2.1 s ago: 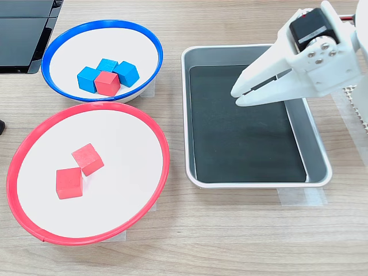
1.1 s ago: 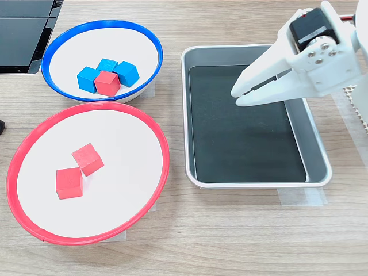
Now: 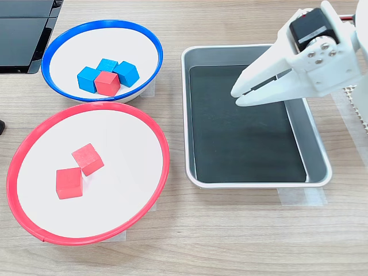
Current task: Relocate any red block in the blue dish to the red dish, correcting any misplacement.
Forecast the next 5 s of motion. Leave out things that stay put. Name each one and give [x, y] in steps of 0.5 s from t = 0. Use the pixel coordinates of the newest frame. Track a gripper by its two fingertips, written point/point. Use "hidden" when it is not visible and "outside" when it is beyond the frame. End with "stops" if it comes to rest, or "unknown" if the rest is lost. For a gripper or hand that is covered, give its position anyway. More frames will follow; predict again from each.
gripper: [238, 99]/[238, 99] [238, 99]/[238, 99] [238, 100]/[238, 99] [235, 82]/[235, 82] [187, 41]/[187, 41] [131, 32]/[129, 33] [116, 52]/[105, 58] [115, 66]/[104, 74] [113, 71]/[101, 79] [113, 74]/[101, 82] [113, 79]/[101, 87]

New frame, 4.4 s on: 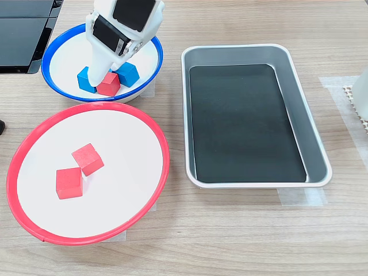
red block: [108, 84] [108, 85] [108, 85] [110, 84] [112, 83] [114, 81] [109, 74] [91, 83] [97, 151] [106, 176] [109, 175]
blue block: [127, 74] [129, 73] [132, 66] [128, 60] [128, 60] [127, 60] [127, 60] [127, 60] hidden [127, 60] [127, 60]
gripper: [114, 73]/[102, 81] [113, 79]/[101, 88] [116, 79]/[104, 87] [118, 79]/[107, 86] [119, 81]/[110, 86] [121, 83]/[120, 84] [115, 69]/[115, 69] [87, 79]/[87, 79] [99, 145]/[99, 146] [109, 170]/[108, 170] [115, 169]/[114, 171]

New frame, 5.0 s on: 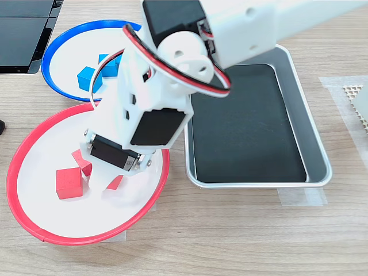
gripper: [115, 169]/[114, 171] [115, 168]/[106, 180] [99, 141]/[88, 153] [138, 96]/[136, 97] [199, 94]/[199, 94] [232, 82]/[232, 82] [238, 82]/[238, 82] [238, 86]/[238, 86] [240, 94]/[240, 94] stops

